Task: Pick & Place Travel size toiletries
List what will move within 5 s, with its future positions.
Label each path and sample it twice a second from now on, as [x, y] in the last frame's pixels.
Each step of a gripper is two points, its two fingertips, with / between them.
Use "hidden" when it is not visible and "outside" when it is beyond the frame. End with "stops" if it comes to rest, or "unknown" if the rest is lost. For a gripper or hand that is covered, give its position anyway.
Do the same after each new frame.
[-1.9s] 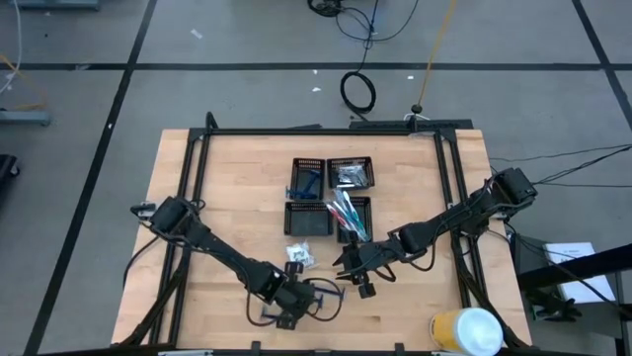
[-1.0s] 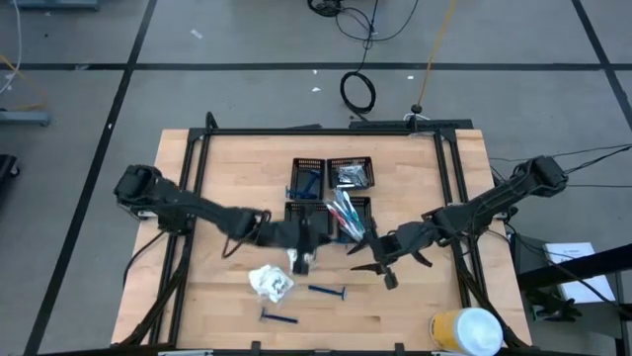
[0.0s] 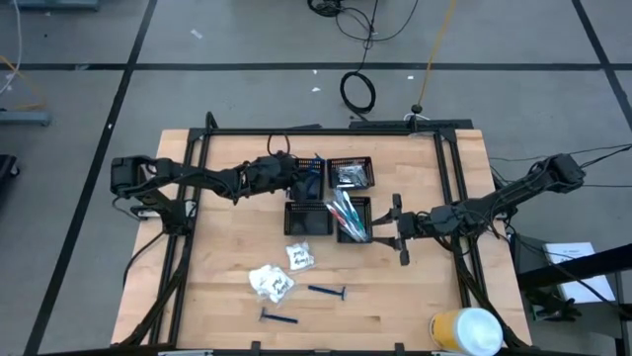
blue disposable razor: [315, 167] [313, 174] [311, 180] stops
blue disposable razor: [328, 291] [328, 291] [328, 291] [328, 291] [327, 291] [328, 284] [331, 266] [353, 233] [351, 212] [348, 208] [347, 207]
robot's left gripper: [310, 171]/[312, 172] [309, 172]/[313, 177] [311, 174]/[318, 186] [327, 216]/[326, 233] [324, 245]/[323, 264] [318, 260]/[316, 280] [318, 258]/[316, 277] [323, 240]/[323, 259] [341, 204]/[344, 221] [347, 194]/[350, 211] [349, 195]/[350, 212]
robot's right gripper: [368, 237]/[367, 225] [368, 237]/[367, 225] [360, 244]/[359, 233] [339, 287]/[338, 275] [332, 298]/[331, 286] [334, 286]/[334, 285] [335, 278]/[335, 277] [352, 233]/[352, 232] [353, 213]/[354, 211] stops

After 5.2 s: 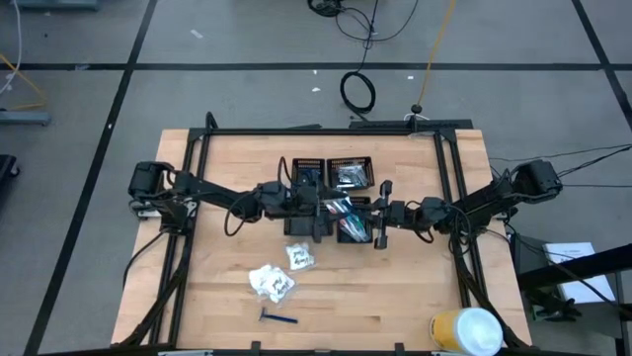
blue disposable razor: [347, 207] [345, 200] [344, 194] [338, 187] [313, 180] stops
robot's left gripper: [349, 195]/[350, 213] [352, 193]/[354, 209] [353, 201]/[353, 202] [341, 177]/[341, 178] [300, 162]/[300, 163] [310, 173]/[310, 173] [308, 169]/[315, 176] [301, 156]/[313, 170] [302, 185]/[307, 204] [299, 255]/[295, 276] [288, 303]/[284, 319]

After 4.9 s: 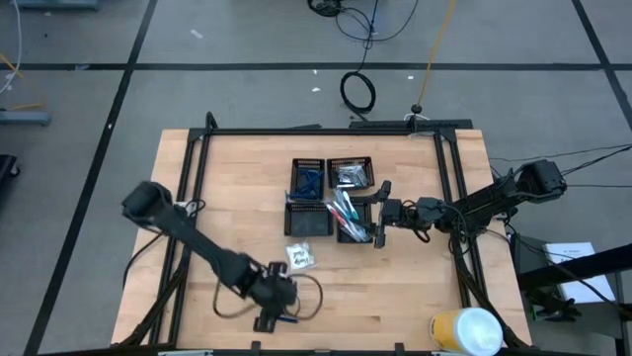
blue disposable razor: [278, 317] [278, 317] [278, 317] hidden [307, 293] [312, 264] [320, 217] [329, 170] [309, 167] [307, 169] [310, 180]
robot's left gripper: [288, 296]/[285, 313] [282, 313]/[280, 329] [278, 308]/[276, 320] [279, 311]/[279, 312] [298, 301]/[298, 301] [323, 273]/[323, 273] [338, 219]/[338, 219] [328, 169]/[328, 169] [309, 166]/[309, 166] [307, 164]/[310, 166] [310, 173]/[314, 183]

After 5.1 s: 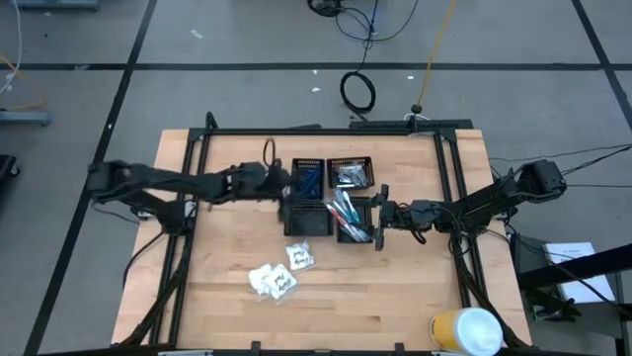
labeled bag of cotton pads: [279, 282] [279, 282] [279, 282] [283, 279] [296, 250] [310, 212] [312, 205] [313, 217] [311, 217] [302, 214] [297, 213]
robot's left gripper: [308, 183]/[311, 195] [279, 259]/[280, 271] [273, 271]/[276, 282] [273, 279]/[273, 280] [293, 249]/[293, 249] [301, 205]/[302, 205] [303, 200]/[304, 202] [305, 213]/[306, 215] [304, 211]/[307, 216] [300, 207]/[306, 223] [299, 249]/[300, 267]

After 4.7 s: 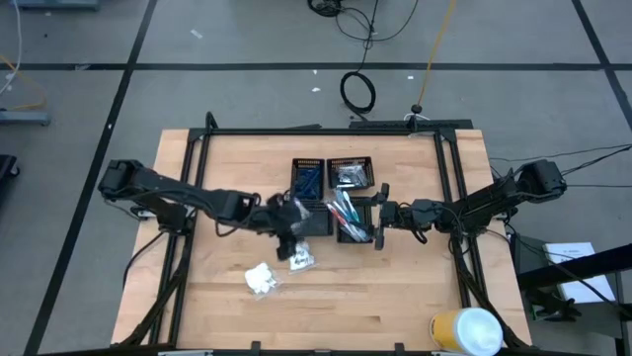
labeled bag of cotton pads: [300, 256] [300, 256] [300, 256] [303, 242] [306, 227] [310, 215] [312, 219] stops
robot's left gripper: [301, 221]/[305, 238] [298, 250]/[300, 268] [297, 251]/[299, 265] [298, 261]/[298, 262] [305, 229]/[305, 230] [306, 214]/[307, 215] [309, 217]/[309, 218] [307, 216]/[310, 225] [279, 217]/[285, 236] [249, 262]/[258, 277] [253, 265]/[261, 278]

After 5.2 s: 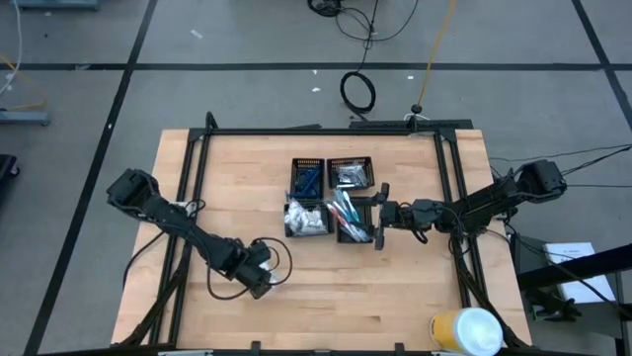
clear bag of white cotton pads: [263, 277] [272, 276] [290, 264] [302, 240] [312, 220] stops
robot's left gripper: [254, 266]/[260, 276] [257, 273]/[257, 274] [295, 248]/[295, 248] [304, 212]/[304, 212] [306, 217]/[306, 217] [306, 200]/[309, 214] [278, 180]/[281, 203] [246, 188]/[247, 207] [241, 187]/[244, 207] [246, 190]/[248, 209] [246, 190]/[248, 209]
robot's right gripper: [349, 220]/[351, 202] [349, 220]/[351, 202] [349, 220]/[351, 202] [349, 220]/[351, 202] [349, 220]/[351, 202] [349, 220]/[351, 202] [350, 218]/[353, 201] [372, 216]/[372, 198] [387, 213]/[386, 196] [386, 218]/[385, 201] [385, 220]/[385, 203]

